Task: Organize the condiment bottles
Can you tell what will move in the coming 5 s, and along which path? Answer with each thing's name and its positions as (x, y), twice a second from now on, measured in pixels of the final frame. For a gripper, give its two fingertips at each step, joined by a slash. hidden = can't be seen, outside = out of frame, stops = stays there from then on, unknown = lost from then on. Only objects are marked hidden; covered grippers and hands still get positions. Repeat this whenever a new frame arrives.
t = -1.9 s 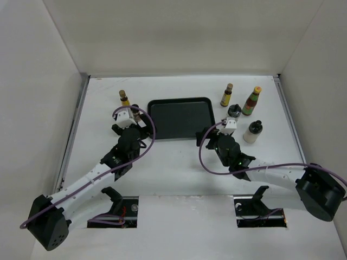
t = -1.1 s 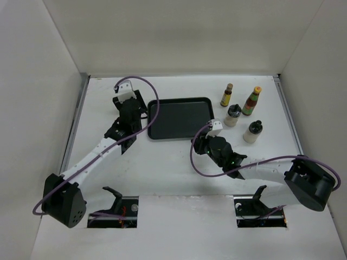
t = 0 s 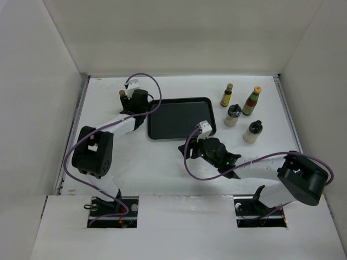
robot's left gripper: (130, 108)/(141, 105) (136, 100)/(144, 98) (155, 93)/(162, 91) (152, 98)/(168, 96) (122, 107)/(138, 101) (115, 122)/(129, 116) (117, 119)/(124, 116) (152, 104)/(160, 102) (170, 97)/(178, 97) (168, 96)/(175, 96) (165, 95)/(179, 95)
robot's right gripper: (178, 147)/(188, 143) (178, 147)/(188, 143) (179, 146)/(188, 142) (179, 145)/(189, 141) (179, 144)/(189, 140) (178, 145)/(190, 140) (178, 145)/(190, 141) (186, 140)/(197, 137) (189, 137)/(200, 136) stops

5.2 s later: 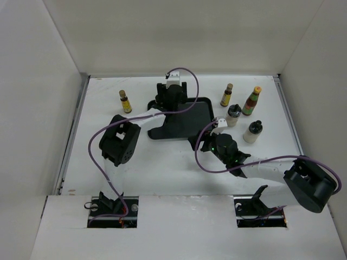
small yellow-label bottle: (125, 102) (125, 102) hidden (126, 101) (137, 102) (152, 101) hidden hidden hidden (153, 100) (153, 100)
robot's left gripper: (165, 92)/(181, 92) (147, 83)/(157, 81) (116, 93)/(124, 89) (119, 94)/(123, 92) (138, 90)/(144, 89) (147, 91)/(153, 90) (150, 92)/(155, 91) (150, 91)/(155, 90) (146, 93)/(158, 91) (133, 90)/(153, 85) (115, 137)/(131, 126)
robot's right gripper: (188, 138)/(200, 136) (188, 138)/(200, 136) (188, 139)/(200, 137) (187, 140)/(199, 138) (187, 140)/(199, 138) (187, 140)/(199, 138) (187, 140)/(199, 138) (187, 140)/(199, 138) (187, 140)/(199, 138) (190, 139)/(192, 138) (214, 90)/(223, 92)

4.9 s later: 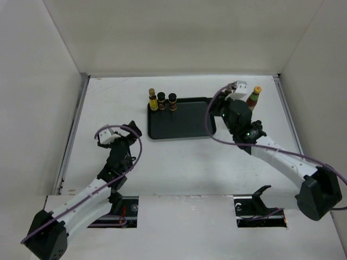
small yellow-label bottle: (227, 95) (227, 95) (227, 95) (228, 95) (202, 90) (187, 95) (179, 99) stops
beige shaker with black lid: hidden hidden hidden (233, 115) (233, 115) (233, 115) (233, 115) (233, 115) (233, 115) (233, 115) (215, 104)
robot's left gripper: (116, 131)/(132, 121) (116, 139)/(131, 128) (119, 140)/(133, 129) (119, 139)/(134, 129) (121, 139)/(136, 129) (122, 139)/(137, 129) stops
robot's right gripper: (208, 98)/(214, 99) (221, 84)/(234, 86) (226, 85)/(236, 87) (228, 85)/(234, 86) (204, 77)/(210, 77) (185, 88)/(190, 87) (176, 90)/(184, 89) (181, 85)/(196, 83) (225, 100)/(244, 103) (228, 107)/(242, 111) (221, 102)/(233, 103)

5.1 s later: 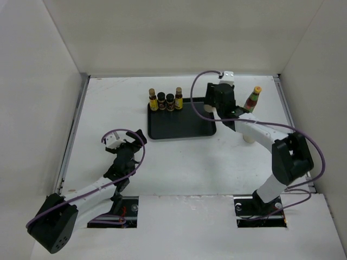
beige shaker with black lid: (211, 101) (194, 102) (190, 100) stops
white shaker with black lid: (253, 132) hidden hidden hidden (253, 132) (250, 129) (244, 124) (214, 104) (205, 100) stops
robot's right gripper: (208, 94)/(221, 95) (190, 95)/(201, 95) (184, 94)/(197, 94) (193, 93)/(208, 94) (250, 113)/(268, 122) (251, 122)/(264, 129) (242, 116)/(254, 121) (206, 91)/(217, 94) (201, 93)/(213, 95) (213, 78)/(229, 82) (251, 86)/(267, 93)

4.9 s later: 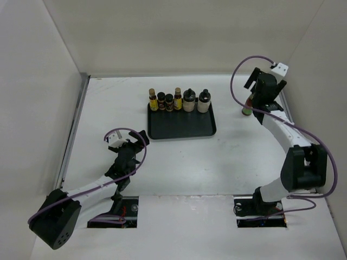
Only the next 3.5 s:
red sauce bottle with yellow cap: (252, 101) (252, 101) (241, 101) (211, 107) (187, 118) (183, 119) stops
robot's right gripper: (253, 80)/(270, 88) (255, 88)/(264, 91) (257, 88)/(264, 90) (205, 92)/(213, 92) (184, 104)/(190, 102) (177, 107)/(183, 105) (171, 105)/(189, 101) (231, 105)/(248, 111)

